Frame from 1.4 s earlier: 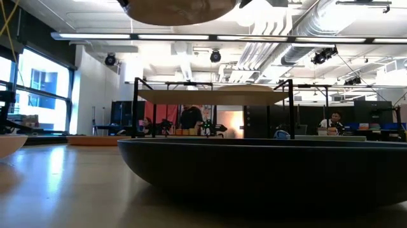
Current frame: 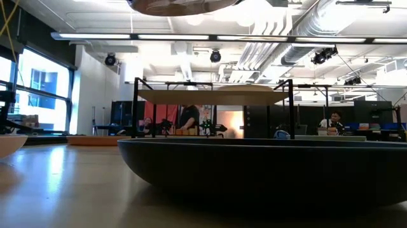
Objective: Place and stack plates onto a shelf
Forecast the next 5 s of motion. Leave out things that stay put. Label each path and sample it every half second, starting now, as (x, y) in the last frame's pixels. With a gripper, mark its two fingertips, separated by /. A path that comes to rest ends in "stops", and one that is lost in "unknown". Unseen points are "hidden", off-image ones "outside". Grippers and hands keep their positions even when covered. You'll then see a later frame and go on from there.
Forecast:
beige plate: (184, 0) (186, 0) (187, 0) (189, 0) (188, 0) (186, 0) (187, 0) (186, 0) (186, 0) (189, 0) (201, 3)
robot's left gripper: (140, 1)/(136, 2) (140, 4)/(130, 5) outside outside outside outside (145, 3)/(132, 3) outside outside outside outside
robot's right gripper: (235, 1)/(235, 1) (239, 4)/(239, 4) (239, 11)/(239, 11) (237, 14)/(237, 14) (237, 9)/(237, 9) (238, 5)/(238, 5) (239, 6)/(239, 6) (239, 8)/(239, 8) (234, 6)/(234, 6) (235, 6)/(235, 6) (239, 17)/(239, 17)

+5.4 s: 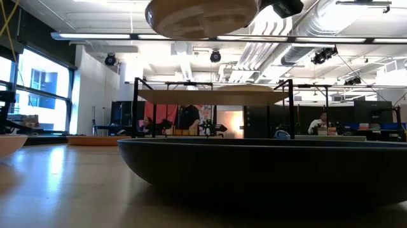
beige plate: (202, 13) (208, 27) (227, 48) (240, 62) (242, 71) (245, 79) (244, 83) stops
robot's left gripper: outside outside (170, 10)/(165, 10) (172, 26)/(171, 26) (171, 34)/(171, 34) stops
robot's right gripper: (243, 27)/(243, 27) (241, 41)/(241, 41) (249, 58)/(249, 58) (262, 67)/(262, 67) (262, 71)/(262, 71) (263, 81)/(263, 81) (263, 83)/(263, 83) stops

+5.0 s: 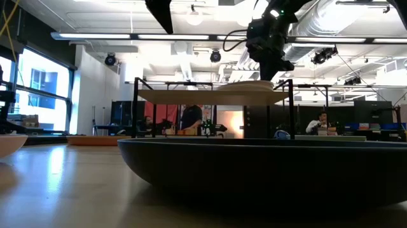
robot's left gripper: (171, 34)/(171, 35) (170, 34)/(171, 34) (170, 34)/(171, 35) (171, 34)/(171, 34) (171, 34)/(172, 34) (167, 36)/(168, 36) (146, 39)/(148, 39) (137, 30)/(137, 28) (117, 10)/(114, 4) outside outside
robot's right gripper: (263, 81)/(265, 83) (265, 85)/(267, 86) (263, 85)/(265, 86) (260, 85)/(263, 87) (258, 90)/(261, 91) (256, 71)/(258, 73) (259, 44)/(260, 48) (267, 27)/(269, 31) (282, 7)/(287, 12) (288, 25)/(294, 29) (282, 84)/(288, 86)

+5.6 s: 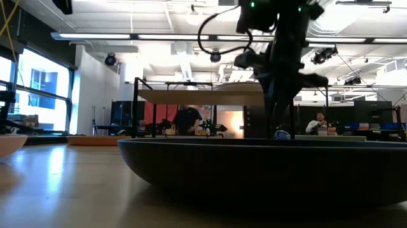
grey-green plate: hidden hidden hidden hidden hidden hidden hidden hidden (232, 58) (237, 58) (243, 57)
robot's left gripper: (71, 15)/(67, 11) (92, 26)/(90, 25) (102, 33)/(102, 32) (106, 36)/(106, 36) (107, 36)/(107, 36) (106, 36)/(106, 36) (104, 36)/(104, 36) (106, 36)/(106, 35) (109, 37)/(110, 37) (117, 43)/(119, 44) (122, 48)/(125, 49)
robot's right gripper: (270, 116)/(275, 117) (265, 122)/(273, 124) (262, 137)/(269, 138) (261, 146)/(268, 147) (265, 150)/(265, 150) (269, 148)/(269, 148) (266, 121)/(266, 121) (265, 90)/(265, 90) (262, 63)/(262, 63) (260, 53)/(261, 53) (265, 60)/(265, 60)

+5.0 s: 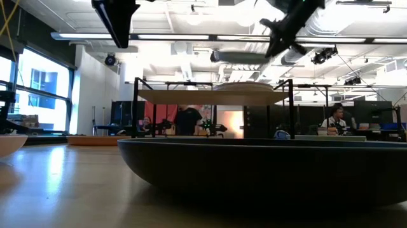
grey-green plate: (243, 57) (242, 78) (242, 85) stops
robot's left gripper: (122, 48)/(125, 49) (123, 49)/(126, 50) (124, 50)/(128, 51) (125, 51)/(129, 51) (126, 51)/(130, 52) (125, 51)/(129, 51) (125, 52)/(129, 51) (129, 53)/(133, 53) (121, 51)/(124, 52) (107, 53)/(111, 54) (80, 74)/(84, 75)
robot's right gripper: (265, 60)/(265, 60) (265, 83)/(265, 83) (264, 85)/(264, 85) (263, 84)/(267, 86) (257, 69)/(260, 72) (258, 80)/(262, 82) (259, 86)/(263, 88) (249, 80)/(252, 83) (248, 60)/(251, 64) (251, 45)/(254, 49) (253, 46)/(255, 51)

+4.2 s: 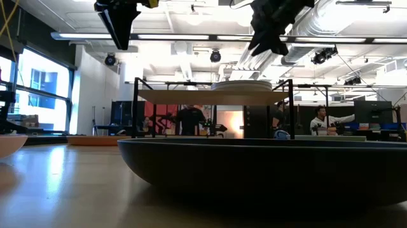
robot's left gripper: (121, 50)/(125, 51) (92, 57)/(96, 58) (80, 88)/(85, 89) (77, 111)/(79, 114) (78, 120)/(80, 122) (98, 124)/(102, 125) (97, 135)/(100, 137) (86, 125)/(91, 126) (71, 121)/(81, 122) (69, 122)/(80, 123) (66, 130)/(78, 130)

